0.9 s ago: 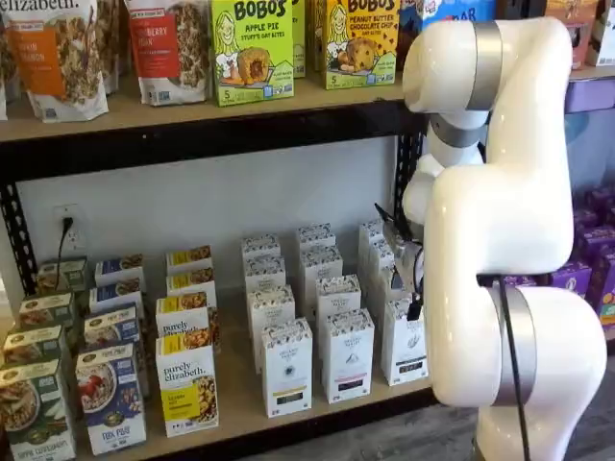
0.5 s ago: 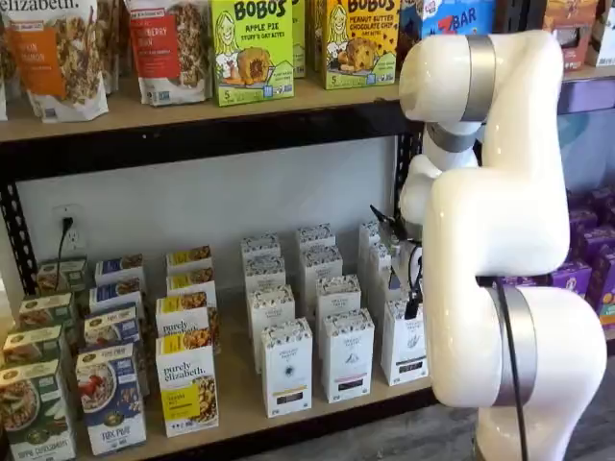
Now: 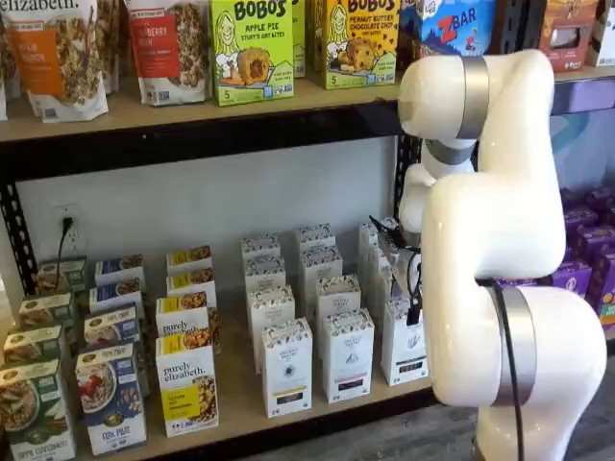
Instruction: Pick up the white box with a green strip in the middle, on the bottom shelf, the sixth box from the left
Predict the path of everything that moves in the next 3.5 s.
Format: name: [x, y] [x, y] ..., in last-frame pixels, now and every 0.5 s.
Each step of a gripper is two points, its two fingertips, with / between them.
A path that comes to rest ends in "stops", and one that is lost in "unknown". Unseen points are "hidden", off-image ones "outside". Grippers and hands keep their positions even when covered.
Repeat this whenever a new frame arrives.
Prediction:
robot gripper: [390, 292]/[435, 286] [389, 301]/[434, 293] [388, 311]/[433, 303] [391, 315]/[430, 306] [394, 315]/[427, 308] [396, 315]/[427, 309] [398, 317]/[429, 311] [400, 320]/[430, 313]

